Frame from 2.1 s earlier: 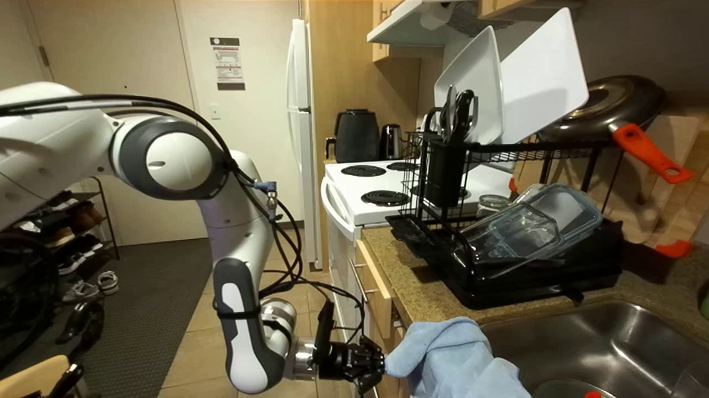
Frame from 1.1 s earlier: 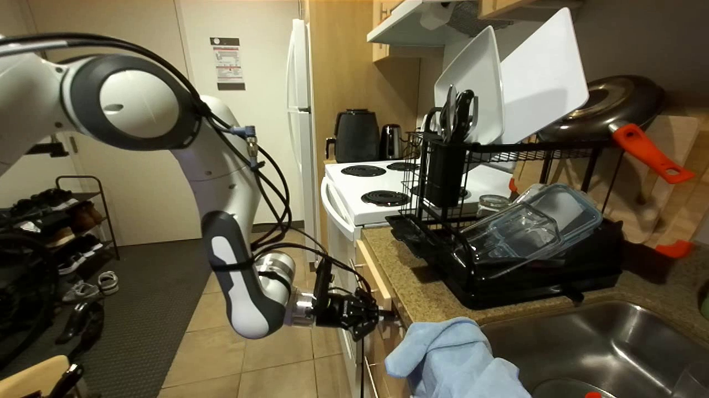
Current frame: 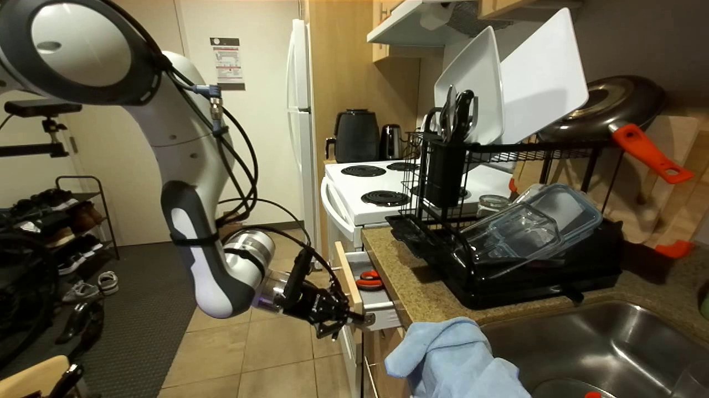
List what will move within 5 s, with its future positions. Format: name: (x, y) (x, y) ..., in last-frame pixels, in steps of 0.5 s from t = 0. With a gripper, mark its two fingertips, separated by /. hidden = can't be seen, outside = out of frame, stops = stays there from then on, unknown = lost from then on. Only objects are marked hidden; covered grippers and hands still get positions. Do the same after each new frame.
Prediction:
gripper: (363, 320)/(363, 320) (341, 351)/(340, 351) (331, 339)/(330, 340) (333, 325)/(331, 328) (333, 324)/(328, 334) (333, 324)/(328, 334) (333, 324)/(328, 334) (333, 324)/(328, 334) (333, 324)/(328, 334) (333, 324)/(328, 334) (334, 328)/(323, 352)

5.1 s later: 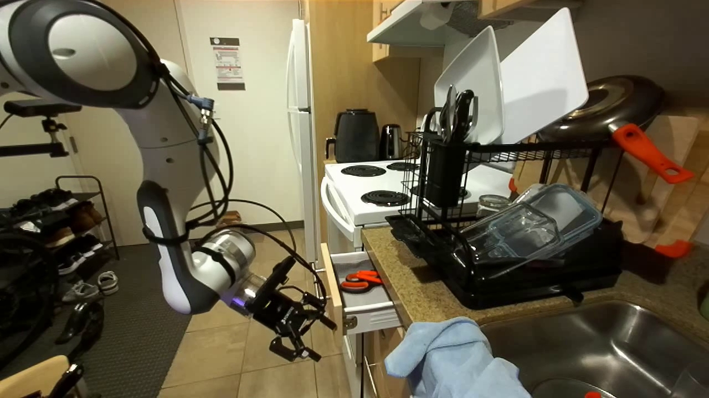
white drawer with wooden front: (356, 294) (355, 294) (352, 294) (346, 295) (334, 297) stops
gripper: (335, 329)/(321, 357) (332, 326)/(319, 357) (323, 325)/(318, 338) (301, 362)/(301, 364) outside (280, 388)/(280, 390) (276, 360)/(275, 361) (275, 349)/(274, 350) (275, 347)/(274, 348) (274, 331)/(274, 332) (273, 319)/(272, 320)

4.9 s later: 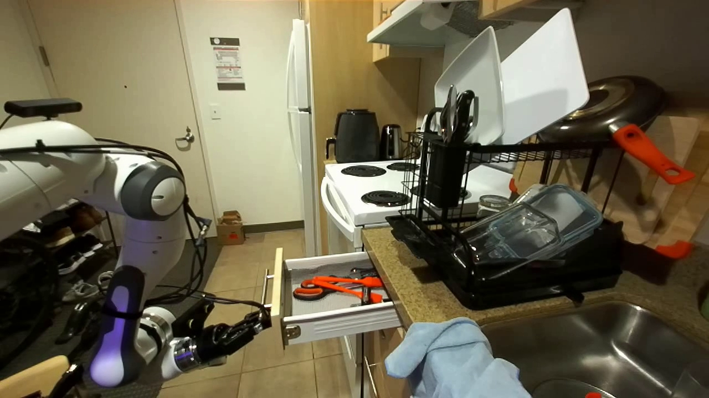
white drawer with wooden front: (331, 297) (331, 296) (330, 294) (330, 292) (336, 292) (342, 292) (343, 292) stops
gripper: (273, 319)/(272, 320) (271, 320)/(271, 321) (269, 318)/(269, 319) (269, 316)/(269, 317) (282, 315)/(282, 316) (296, 314)/(296, 315) (298, 314)/(297, 315) (302, 315)/(302, 316) (304, 310)/(301, 316) (304, 310)/(301, 316) (309, 316)/(302, 328)

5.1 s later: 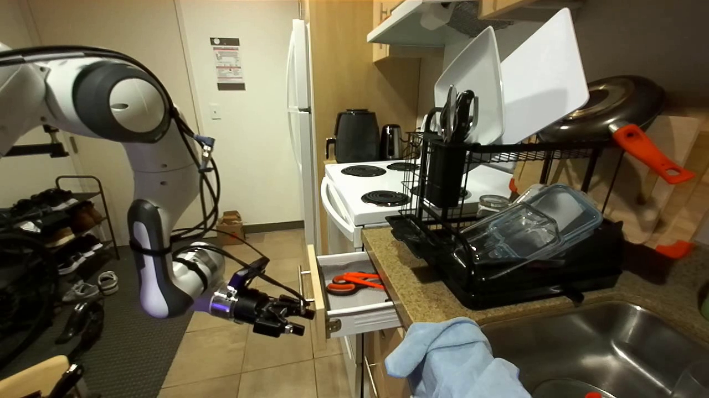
white drawer with wooden front: (349, 294) (355, 294) (358, 292) (358, 292) (356, 292) (354, 293) (357, 292) (363, 291) (366, 290) (368, 290) (374, 289)
gripper: (313, 315)/(305, 330) (326, 325)/(321, 333) (349, 304)/(349, 304) (350, 288)/(350, 288) (327, 298)/(327, 298) (324, 297)/(324, 297) (331, 296)/(331, 296) (349, 296)/(349, 296) (352, 295)/(352, 296) (359, 295)/(359, 295) (374, 292)/(375, 293)

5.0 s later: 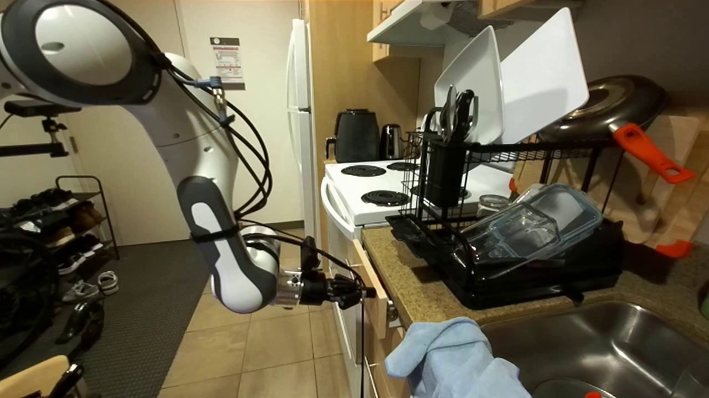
gripper: (374, 292)/(375, 293) (378, 292)/(378, 292) (378, 291)/(378, 291) (377, 291)/(378, 291) (377, 290)/(379, 296) (377, 290)/(379, 299) (373, 284)/(378, 302) (377, 280)/(386, 308) (382, 282)/(387, 303) (393, 295)/(395, 301) (403, 312)/(404, 315)

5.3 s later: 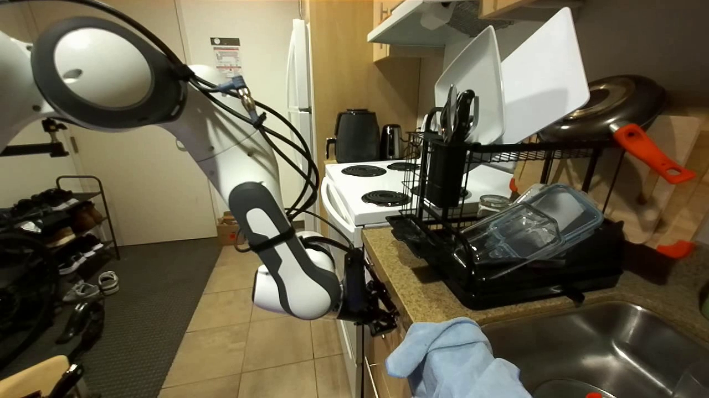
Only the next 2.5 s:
gripper: (403, 311)/(404, 315) (392, 315)/(394, 331) (352, 311)/(353, 341) stops

